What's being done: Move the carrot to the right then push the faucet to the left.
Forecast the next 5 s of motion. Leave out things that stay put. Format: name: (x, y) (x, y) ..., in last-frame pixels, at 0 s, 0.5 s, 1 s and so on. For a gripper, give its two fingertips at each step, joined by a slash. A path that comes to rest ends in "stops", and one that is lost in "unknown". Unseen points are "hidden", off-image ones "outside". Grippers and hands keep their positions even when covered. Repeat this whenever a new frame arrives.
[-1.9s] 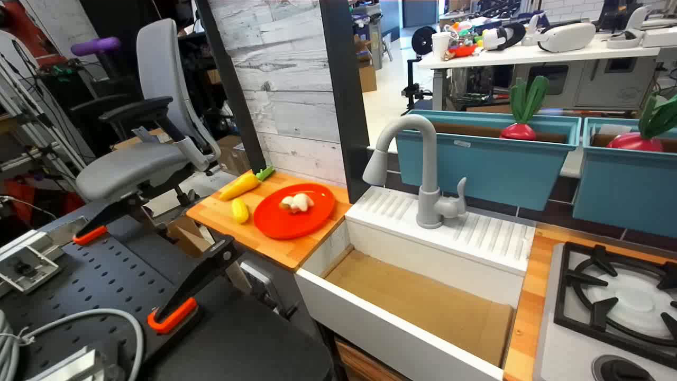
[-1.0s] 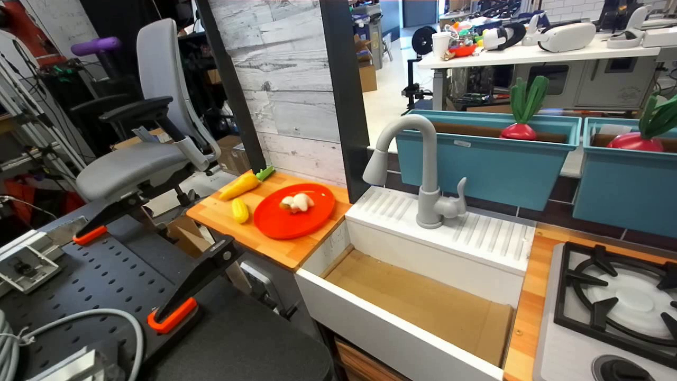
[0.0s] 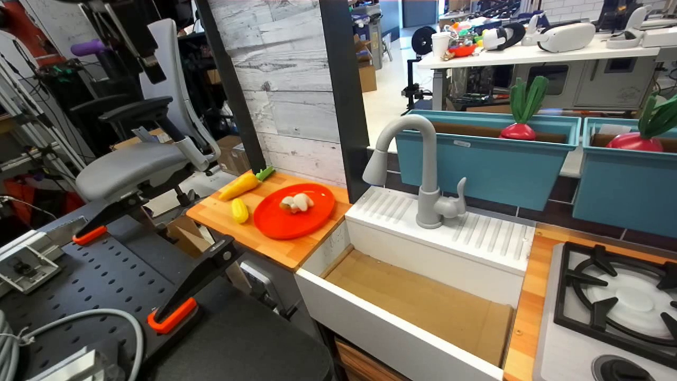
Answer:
orange toy carrot: (245, 183) (245, 183) (245, 183) (245, 183) (245, 183) (245, 183) (247, 179) (250, 174) (253, 168) (267, 174) (277, 180)
gripper: (159, 80)/(139, 73) (196, 127)/(178, 115) (217, 162)/(203, 147) (229, 181)/(217, 167) (238, 189)/(227, 175) (245, 187)/(239, 178) (245, 186)/(244, 184) (244, 182)/(244, 180) (249, 172)/(249, 170) (261, 177)/(261, 175) (270, 184)/(271, 182)

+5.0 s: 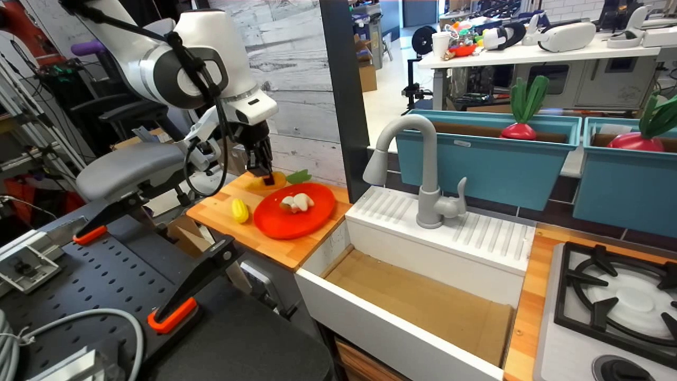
gripper: (270, 184)/(271, 182) (264, 189)/(265, 186) (258, 195)/(262, 181) (253, 193)/(257, 175) (259, 191)/(262, 174) (287, 188)/(280, 170) (326, 171)/(310, 154) (356, 164)/(336, 146) (377, 171)/(357, 150) (375, 170)/(359, 151) (380, 169)/(374, 161)

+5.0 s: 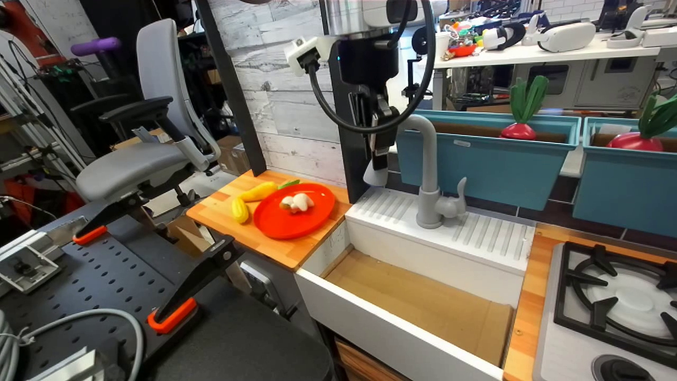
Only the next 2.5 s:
gripper: (380, 169)/(374, 161) (376, 166)/(371, 158) (370, 156)/(367, 148) (362, 141)/(359, 133) (363, 141)/(358, 129) (366, 149)/(355, 124)

